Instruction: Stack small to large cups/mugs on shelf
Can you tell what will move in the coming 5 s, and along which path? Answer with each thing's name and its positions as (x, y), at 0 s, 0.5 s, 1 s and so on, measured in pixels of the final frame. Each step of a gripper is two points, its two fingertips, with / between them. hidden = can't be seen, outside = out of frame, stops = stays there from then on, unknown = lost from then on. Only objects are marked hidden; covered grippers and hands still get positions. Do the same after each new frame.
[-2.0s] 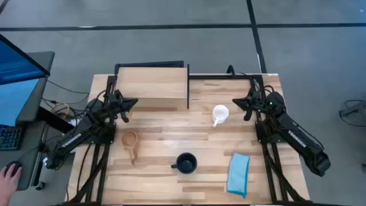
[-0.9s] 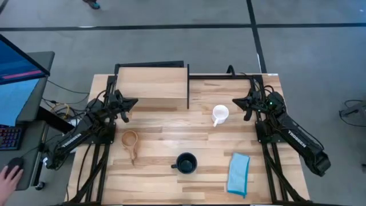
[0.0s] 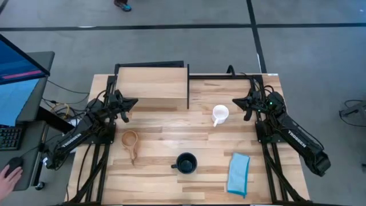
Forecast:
robot's right gripper: (232, 101)/(232, 100) (232, 101)/(232, 100) (232, 101)/(232, 100) (232, 101)/(232, 100) (232, 101)/(232, 100) (232, 101)/(232, 100) (232, 101)/(232, 100) (232, 99)/(232, 99) (233, 98)/(233, 98) (234, 94)/(235, 94) (246, 84)/(246, 84)

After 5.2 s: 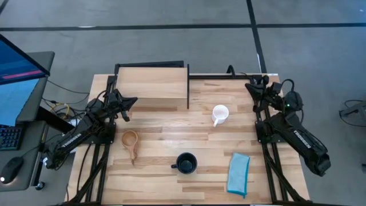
robot's right gripper: (245, 85)/(245, 84) (243, 87)/(243, 84) (247, 84)/(247, 81) (232, 86)/(231, 82) (212, 98)/(211, 94) (202, 111)/(201, 108) (202, 118)/(200, 115) (205, 136)/(204, 133) (207, 119)/(208, 118) (217, 112)/(217, 112) (220, 109)/(222, 107)

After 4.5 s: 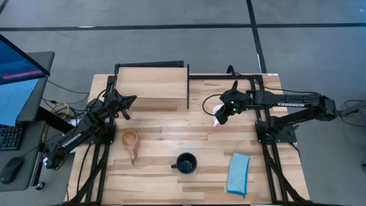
white mug: (220, 114) (220, 114) (220, 114) (220, 114) (220, 114) (221, 113) (221, 113) (221, 113) (221, 113) (220, 108) (212, 94)
robot's right gripper: (217, 112)/(217, 112) (220, 109)/(222, 107) (218, 107)/(221, 103) (220, 109)/(223, 105) (221, 109)/(224, 106) (220, 104)/(222, 100) (223, 107)/(224, 103) (223, 108)/(224, 105) (223, 106)/(224, 106) (222, 102)/(222, 102) (216, 86)/(216, 86)

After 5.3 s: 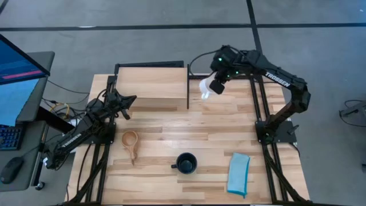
white mug: (208, 86) (199, 86) (191, 86) (183, 93) (177, 91) (177, 82) (177, 82) (178, 85) stops
robot's right gripper: (215, 79)/(215, 79) (208, 75)/(208, 75) (197, 76)/(197, 76) (183, 91)/(183, 91) (180, 82)/(180, 82) (181, 72)/(181, 72) (180, 72)/(180, 72) (182, 77)/(182, 77) stops

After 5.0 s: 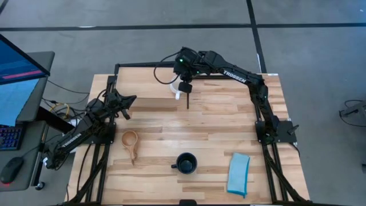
robot's right gripper: (180, 78)/(181, 76) (179, 77)/(179, 75) (178, 75)/(178, 73) (177, 74)/(177, 72) (178, 72)/(179, 70) (177, 73)/(178, 71) (176, 74)/(177, 70) (181, 72)/(183, 67) (193, 86)/(194, 81) (201, 96)/(202, 92) (210, 106)/(211, 103)

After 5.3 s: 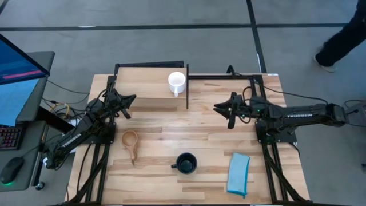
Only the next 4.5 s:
robot's right gripper: (213, 109)/(214, 106) (216, 111)/(216, 108) (223, 109)/(223, 106) stops

